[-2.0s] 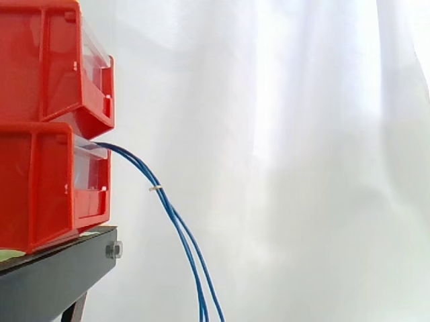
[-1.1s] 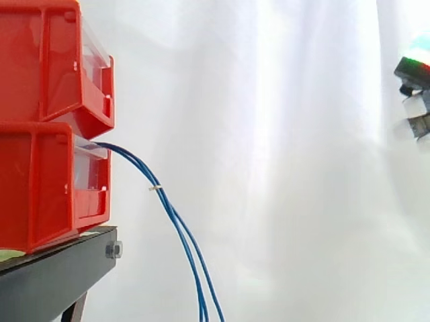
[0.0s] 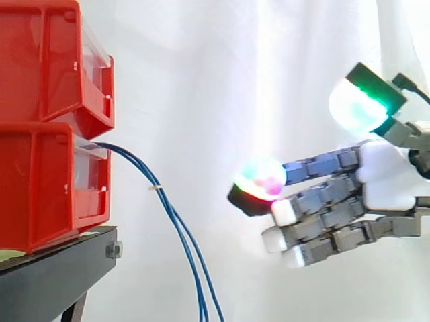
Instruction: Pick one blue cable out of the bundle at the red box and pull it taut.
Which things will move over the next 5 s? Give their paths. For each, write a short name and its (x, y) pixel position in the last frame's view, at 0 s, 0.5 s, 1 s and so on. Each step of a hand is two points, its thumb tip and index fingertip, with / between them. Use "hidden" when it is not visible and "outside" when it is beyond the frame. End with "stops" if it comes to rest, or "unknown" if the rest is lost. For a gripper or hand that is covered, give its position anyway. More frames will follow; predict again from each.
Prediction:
blue cable with tape marker: (177, 215) (177, 215) (163, 217) (159, 217) (167, 217) (177, 216) (201, 210) (212, 204) (215, 202) (218, 200) (220, 198)
blue cable: (172, 217) (172, 217) (160, 218) (155, 218) (164, 218) (174, 216) (196, 211) (208, 204) (212, 203) (213, 200) (214, 197)
blue cable: (171, 216) (171, 216) (159, 217) (156, 217) (157, 217) (160, 217) stops
robot hand with glowing fingertips: (349, 113)/(263, 176) (293, 131)/(195, 184) (279, 158)/(173, 207) (274, 168)/(167, 215) (258, 180)/(154, 226) (245, 178)/(152, 220) (236, 181)/(169, 205) (227, 183)/(180, 197) (223, 169)/(184, 195) (221, 172)/(186, 192) (219, 175)/(187, 188)

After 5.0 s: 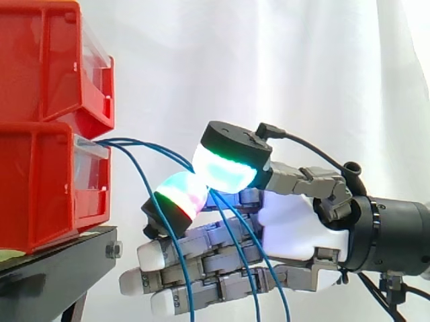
blue cable with tape marker: (220, 198) (244, 187) (263, 175) (270, 165) (270, 158) (271, 157) (273, 157) (274, 157) (267, 157) (267, 156) (277, 152)
blue cable: (214, 197) (234, 187) (249, 175) (249, 164) (228, 163) (209, 174) (191, 189) (173, 203) (169, 206) stops
robot hand with glowing fingertips: (219, 175)/(187, 188) (246, 156)/(203, 178) (241, 134)/(213, 165) (250, 137)/(215, 152) (251, 118)/(214, 148) (250, 114)/(216, 147) (248, 116)/(217, 144) (246, 118)/(219, 142) (240, 109)/(212, 144) (244, 124)/(214, 144) (250, 115)/(222, 141)

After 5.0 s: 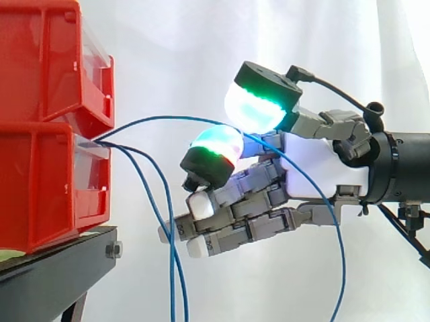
blue cable with tape marker: (277, 152) (265, 157) (262, 158) (267, 149) (273, 138) (278, 132) (281, 132) (284, 133) (287, 124) (286, 123) (285, 121)
robot hand with glowing fingertips: (250, 115)/(222, 141) (250, 113)/(215, 146) (249, 102)/(214, 147) (250, 98)/(213, 140) (251, 96)/(211, 130) (253, 94)/(212, 124) (254, 93)/(217, 124) (255, 92)/(222, 124) (254, 85)/(221, 116) stops

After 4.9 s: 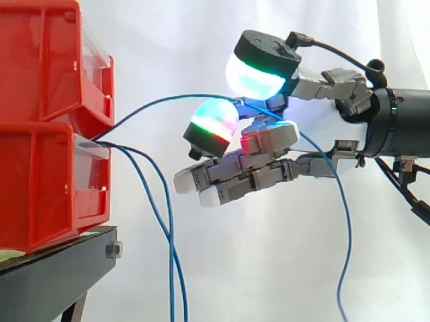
blue cable with tape marker: (284, 121) (293, 123) (290, 120) (285, 123) (283, 125) (288, 121) (285, 119) (280, 121) (276, 124) (271, 127) (271, 123)
robot hand with glowing fingertips: (251, 83)/(219, 114) (254, 90)/(230, 116) (255, 90)/(229, 114) (252, 84)/(228, 117) (250, 89)/(229, 119) (253, 90)/(230, 115) (243, 81)/(227, 113) (241, 83)/(224, 114) (241, 89)/(221, 116) (242, 95)/(218, 118) (242, 94)/(220, 115)

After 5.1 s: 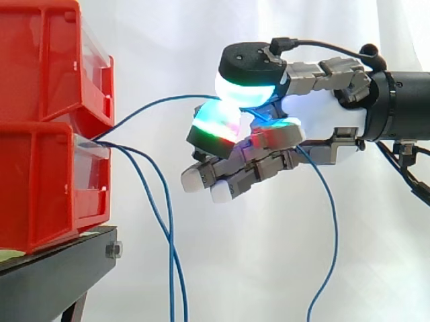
blue cable with tape marker: (272, 122) (272, 115) (287, 120) (281, 118) (281, 114) (285, 109) (283, 103) (277, 96) (274, 91) (277, 90) (279, 89)
robot hand with glowing fingertips: (243, 94)/(220, 115) (243, 88)/(222, 107) (244, 87)/(226, 112) (241, 79)/(228, 114) (246, 93)/(230, 111) (250, 90)/(233, 108) (251, 87)/(233, 104) (251, 84)/(232, 99) (251, 80)/(232, 95) (250, 76)/(231, 92) (249, 71)/(231, 90)

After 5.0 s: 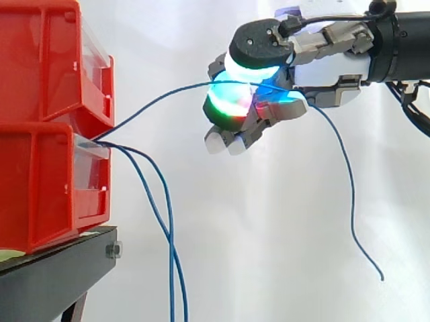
blue cable with tape marker: (279, 89) (287, 125) (296, 131) (298, 129) (297, 128) (297, 129) (296, 129) (302, 130) (294, 129) (296, 129) (296, 124)
robot hand with glowing fingertips: (249, 71)/(231, 90) (260, 112)/(245, 128) (264, 116)/(250, 134) (270, 110)/(252, 130) (269, 109)/(252, 130) (267, 109)/(252, 130) (265, 109)/(251, 131) (260, 107)/(250, 130) (259, 94)/(249, 131) (257, 102)/(249, 131) (257, 103)/(249, 128)

